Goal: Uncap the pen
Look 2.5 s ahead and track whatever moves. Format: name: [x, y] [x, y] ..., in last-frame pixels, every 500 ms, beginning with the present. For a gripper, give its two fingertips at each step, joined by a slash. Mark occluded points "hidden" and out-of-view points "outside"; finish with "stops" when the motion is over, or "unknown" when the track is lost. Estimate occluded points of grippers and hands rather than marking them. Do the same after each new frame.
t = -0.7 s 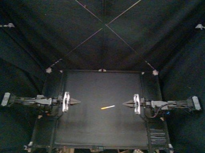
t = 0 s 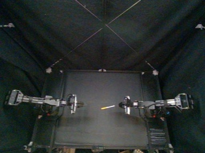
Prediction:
white pen: [109, 107] [109, 107] [108, 107] [107, 106] [105, 105] [104, 105]
orange pen cap: [103, 108] [103, 108] [103, 107] [102, 106] [99, 105] [97, 104]
robot's left gripper: [86, 104]/[86, 107] [87, 103]/[86, 109] [87, 103]/[86, 109] [93, 102]/[93, 108] [97, 102]/[97, 109] [98, 102]/[98, 108]
robot's right gripper: [118, 108]/[118, 108] [114, 112]/[114, 106] [115, 111]/[115, 107] [111, 108]/[112, 106] [110, 108]/[110, 105] [109, 108]/[109, 106]

